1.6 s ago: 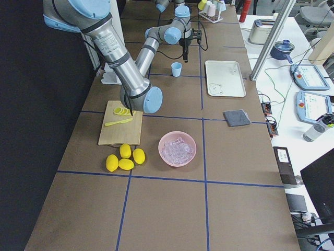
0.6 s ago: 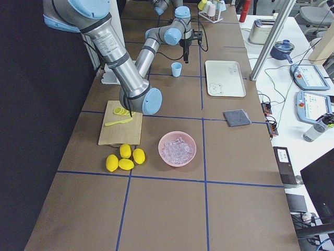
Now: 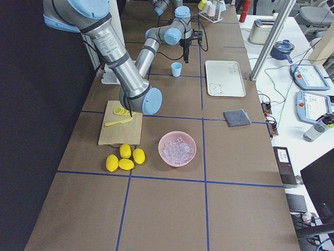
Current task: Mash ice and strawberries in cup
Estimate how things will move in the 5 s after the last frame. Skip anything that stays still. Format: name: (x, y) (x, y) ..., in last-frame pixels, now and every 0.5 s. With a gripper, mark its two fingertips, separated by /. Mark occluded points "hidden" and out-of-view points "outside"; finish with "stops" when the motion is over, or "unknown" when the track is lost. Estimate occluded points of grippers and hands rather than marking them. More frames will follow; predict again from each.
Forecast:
robot's left gripper: (180, 30)/(180, 34) (180, 32)/(180, 34) (179, 30)/(179, 32) (181, 27)/(181, 29) (174, 39)/(174, 41) (174, 55)/(175, 57) (177, 60)/(177, 62) (177, 61)/(178, 63) (178, 61)/(179, 64) (177, 59)/(180, 64) (179, 55)/(180, 61)
robot's right gripper: (188, 53)/(187, 63) (188, 53)/(187, 63) (189, 55)/(188, 65) (193, 75)/(196, 86) (196, 107)/(201, 120) (188, 124)/(193, 139) (184, 130)/(189, 145) (184, 130)/(189, 145) (184, 130)/(189, 145) (184, 130)/(189, 145) (184, 135)/(189, 151)

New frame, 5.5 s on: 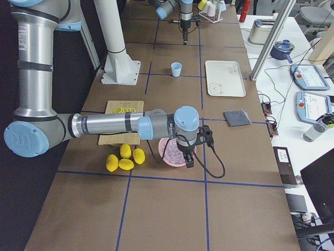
robot's left gripper: (184, 40)/(185, 46) (186, 22)/(185, 28) (185, 10)/(183, 15) (182, 10)/(181, 15) (184, 15)/(183, 20) (187, 18)/(187, 23) (188, 19)/(187, 23) (187, 20)/(186, 24) stops
robot's right gripper: (183, 146)/(188, 164) (180, 152)/(184, 170) (180, 156)/(182, 174) stops

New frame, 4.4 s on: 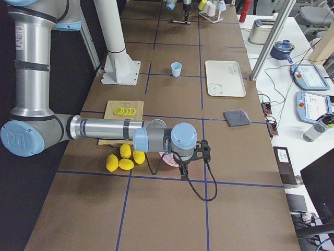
steel muddler with black tip: (180, 21) (180, 21) (180, 21) (183, 20) (188, 14) (194, 7) (194, 12) (193, 18) (185, 28) (182, 38) (182, 44)
robot's left gripper: (187, 21)/(186, 24) (187, 22)/(186, 24) (187, 22)/(186, 24) (188, 22)/(188, 23) (196, 13)/(195, 14) (203, 4)/(202, 5) (204, 3)/(203, 4) (200, 10)/(199, 11) (190, 20)/(189, 21) (186, 31)/(185, 32) (186, 36)/(184, 37)
robot's right gripper: (181, 156)/(183, 174) (181, 156)/(183, 174) (181, 155)/(183, 174) (181, 155)/(184, 174) (182, 153)/(184, 172) (182, 149)/(184, 168) stops

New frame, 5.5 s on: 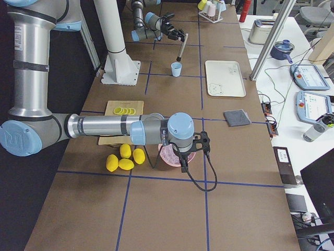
steel muddler with black tip: (183, 48) (182, 50) (182, 52) (182, 55) (181, 56) (180, 56) (179, 55) (180, 53) (185, 43) (191, 33) (195, 26)
robot's left gripper: (187, 40)/(185, 41) (187, 44)/(185, 45) (187, 46)/(184, 47) (186, 47)/(184, 48) (185, 49)/(182, 50) (185, 50)/(183, 51) (185, 51)/(182, 52) (184, 47)/(182, 48) (184, 37)/(182, 38) (193, 25)/(191, 26) (207, 20)/(205, 20)

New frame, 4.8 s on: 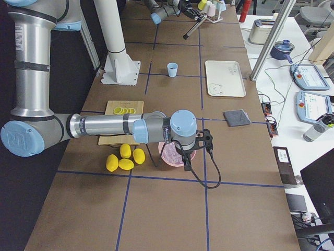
steel muddler with black tip: (195, 27) (195, 23) (195, 18) (188, 17) (186, 18) (185, 18) (185, 18) (184, 19) (183, 23) stops
robot's left gripper: (203, 22)/(200, 22) (210, 19)/(209, 19) (205, 18)/(205, 18) (196, 18)/(197, 18) (192, 19)/(192, 21) (192, 19)/(192, 21) (191, 18)/(191, 20) (190, 19)/(190, 21) (189, 20)/(189, 23) (189, 18)/(189, 24) (189, 15)/(188, 21)

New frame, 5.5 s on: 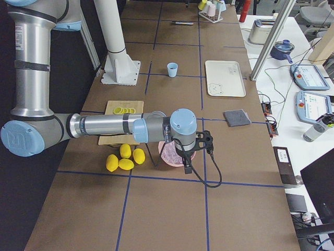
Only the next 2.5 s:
robot's left gripper: (189, 2)/(187, 7) outside stops

